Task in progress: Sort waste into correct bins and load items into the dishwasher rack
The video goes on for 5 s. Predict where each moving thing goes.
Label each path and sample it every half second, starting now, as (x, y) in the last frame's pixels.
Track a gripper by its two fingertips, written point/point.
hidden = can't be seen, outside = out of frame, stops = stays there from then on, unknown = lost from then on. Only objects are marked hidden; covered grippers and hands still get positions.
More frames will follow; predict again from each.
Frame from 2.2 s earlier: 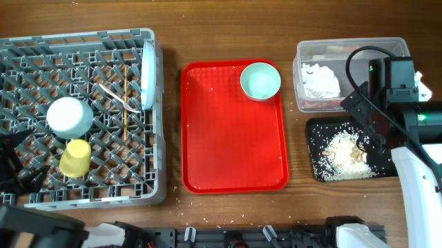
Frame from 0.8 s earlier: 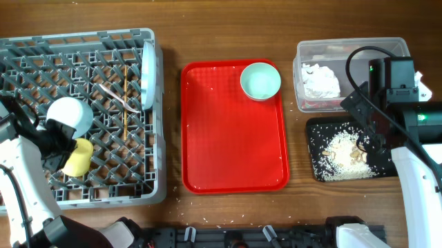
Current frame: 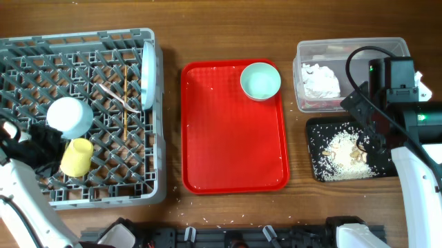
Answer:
yellow cup: (77, 158) (77, 158) (74, 165) hidden hidden (71, 165) stops
robot's left gripper: (68, 142)/(68, 142) (80, 144)/(80, 144) (68, 161)/(68, 161) (99, 145)/(102, 137) (148, 144)/(171, 133) (158, 147)/(179, 139) (210, 145)/(228, 144) (237, 164)/(264, 176) (244, 155)/(275, 172) (253, 86)/(285, 103) (260, 86)/(281, 100)

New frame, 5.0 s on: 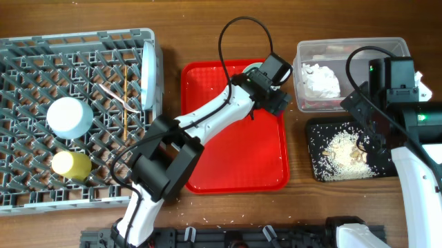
mint green bowl: (260, 81) (247, 98) (233, 114) (231, 118) (232, 119) (233, 120) (233, 122) (232, 122) (232, 123) (234, 122) (225, 109)
robot's left gripper: (260, 86)/(281, 100) (246, 120)/(247, 121) (240, 126)/(257, 134) (245, 127)/(259, 132) (246, 127)/(258, 132) (248, 128)/(256, 131) (251, 129)/(252, 129) (251, 128)/(251, 128) (250, 130)/(250, 130) (257, 126)/(257, 126) (256, 118)/(257, 118)

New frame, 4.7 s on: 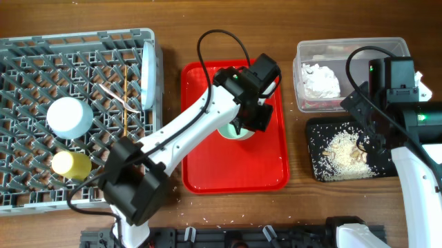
mint green bowl: (236, 121) (218, 101) (143, 53) (99, 29) (90, 52) (81, 64) (73, 75) stops
robot's left gripper: (257, 126)/(257, 126) (241, 100)/(241, 100) (148, 37)/(148, 37) (102, 19)/(102, 19) (91, 39)/(91, 38) (77, 62)/(77, 47) (54, 99)/(47, 68) (42, 84)/(42, 84) (60, 60)/(60, 60) (65, 73)/(65, 73) (59, 72)/(59, 72)

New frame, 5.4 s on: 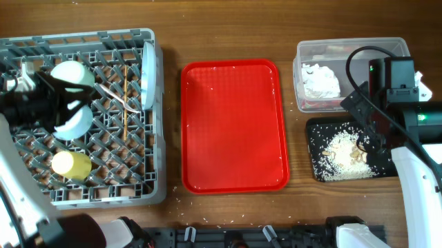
robot's left gripper: (91, 95)/(92, 89) (108, 145)/(134, 127) (119, 175)/(151, 163) (139, 184)/(173, 189) (150, 178)/(183, 201) (150, 181)/(182, 204) (146, 178)/(180, 196) (146, 164)/(179, 183) (147, 144)/(180, 162) (141, 135)/(173, 147) (137, 132)/(168, 140)

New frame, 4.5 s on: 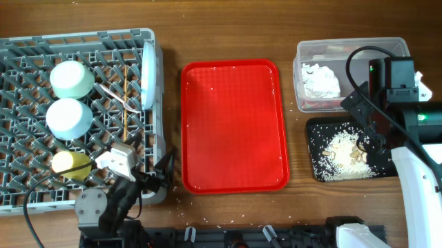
robot's left gripper: (141, 135)/(173, 147) (137, 132)/(168, 140) (125, 126)/(158, 132) (127, 127)/(159, 131) (118, 133)/(149, 130) (113, 132)/(148, 131) (107, 133)/(144, 130) stops
robot's right gripper: (358, 102)/(389, 132) (358, 102)/(389, 132) (358, 102)/(389, 132) (358, 102)/(389, 132) (358, 102)/(389, 132) (358, 102)/(389, 132) (358, 102)/(389, 132) (358, 102)/(389, 132) (358, 102)/(389, 132) (372, 105)/(403, 140) (387, 132)/(417, 168)

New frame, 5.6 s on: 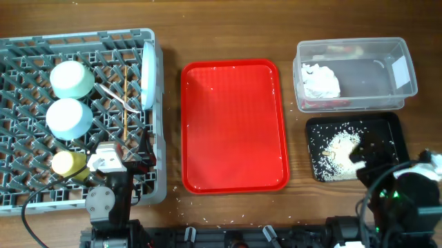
robot's right gripper: (367, 132)/(390, 160) (325, 127)/(350, 138) (319, 125)/(345, 129) (318, 123)/(347, 123) (313, 126)/(347, 126) stops

